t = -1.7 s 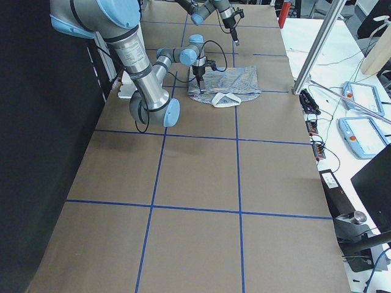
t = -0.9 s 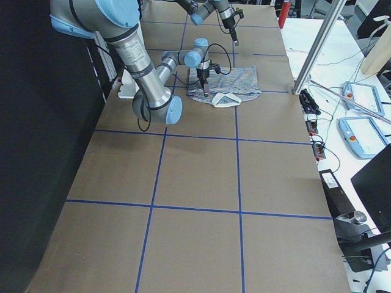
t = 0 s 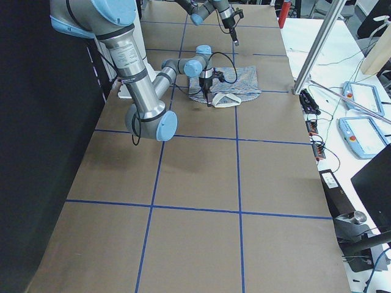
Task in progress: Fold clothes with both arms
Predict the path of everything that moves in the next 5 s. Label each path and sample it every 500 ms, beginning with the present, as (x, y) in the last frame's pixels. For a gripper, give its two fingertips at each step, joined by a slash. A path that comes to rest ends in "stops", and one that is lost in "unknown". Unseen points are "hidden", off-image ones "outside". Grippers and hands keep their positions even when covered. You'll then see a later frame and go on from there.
robot's right gripper: (206, 100)/(209, 107) (214, 91)/(217, 99) (224, 89)/(226, 96) (230, 96)/(232, 104) (231, 97)/(233, 105) (215, 88)/(213, 96) (202, 89)/(195, 96) (197, 91)/(190, 97) (197, 93)/(190, 98) (197, 94)/(190, 99) (194, 98)/(193, 98)

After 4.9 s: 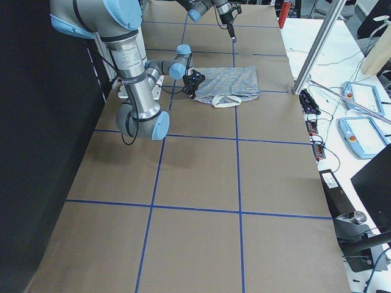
robot's left gripper: (235, 41)/(235, 43) (234, 41)/(234, 43) (212, 48)/(214, 49) (194, 60)/(197, 63) (188, 67)/(191, 70) (187, 69)/(189, 71) (187, 71)/(188, 71) (186, 68)/(186, 68) (188, 56)/(188, 56) (213, 53)/(213, 54) (224, 58)/(224, 59)
robot's right gripper: (194, 97)/(193, 99) (194, 95)/(193, 96) (193, 93)/(192, 93) (192, 94)/(192, 94) (192, 94)/(192, 94) (192, 94)/(192, 94) (192, 94)/(192, 94) (190, 93)/(189, 94) (188, 85)/(187, 85) (217, 81)/(216, 81) (234, 87)/(234, 87)

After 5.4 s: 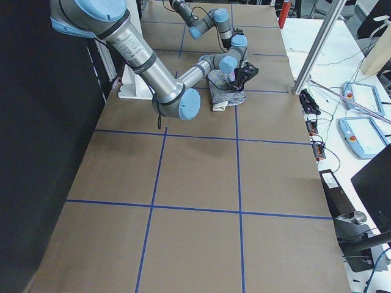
robot's left gripper: (233, 63)/(233, 63) (250, 60)/(251, 61) (243, 58)/(244, 62) (234, 72)/(234, 72) (238, 77)/(238, 77) (254, 75)/(254, 75) (261, 70)/(261, 70) (253, 72)/(253, 72) (243, 78)/(243, 78) (240, 78)/(240, 78) (244, 76)/(244, 76)
robot's right gripper: (242, 89)/(241, 90) (256, 88)/(250, 95) (257, 88)/(249, 98) (255, 90)/(247, 100) (254, 90)/(246, 100) (252, 92)/(244, 102) (251, 90)/(242, 100) (246, 86)/(238, 95) stops

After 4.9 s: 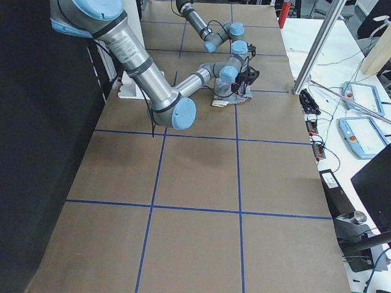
striped shirt with white collar: (232, 89) (232, 89) (232, 89) (232, 89) (232, 89) (233, 89) (242, 92) stops
robot's left gripper: (242, 77)/(242, 77) (253, 75)/(253, 75) (261, 71)/(261, 71) (261, 59)/(261, 60) (257, 53)/(257, 53) (256, 51)/(256, 51) (255, 51)/(255, 51) (253, 50)/(253, 50) (247, 39)/(247, 39) (246, 18)/(246, 18) (240, 0)/(238, 3)
robot's right gripper: (245, 84)/(237, 94) (245, 84)/(236, 94) (242, 86)/(233, 95) (236, 85)/(230, 91) (236, 87)/(236, 87) (241, 91)/(241, 91) (260, 101)/(260, 101) (271, 100)/(271, 100) (271, 117)/(268, 122) (263, 145)/(260, 161) (234, 168)/(235, 188)

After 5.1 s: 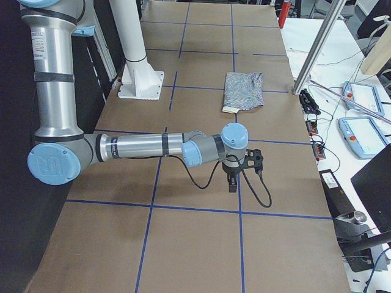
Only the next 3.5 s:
robot's left gripper: outside/(236, 3) outside/(229, 3) outside/(224, 0) outside outside outside/(217, 1) outside outside
robot's right gripper: (231, 169)/(232, 189) (227, 170)/(229, 189) (225, 173)/(227, 193) (225, 175)/(227, 195) (226, 175)/(228, 195) (226, 176)/(227, 196) stops

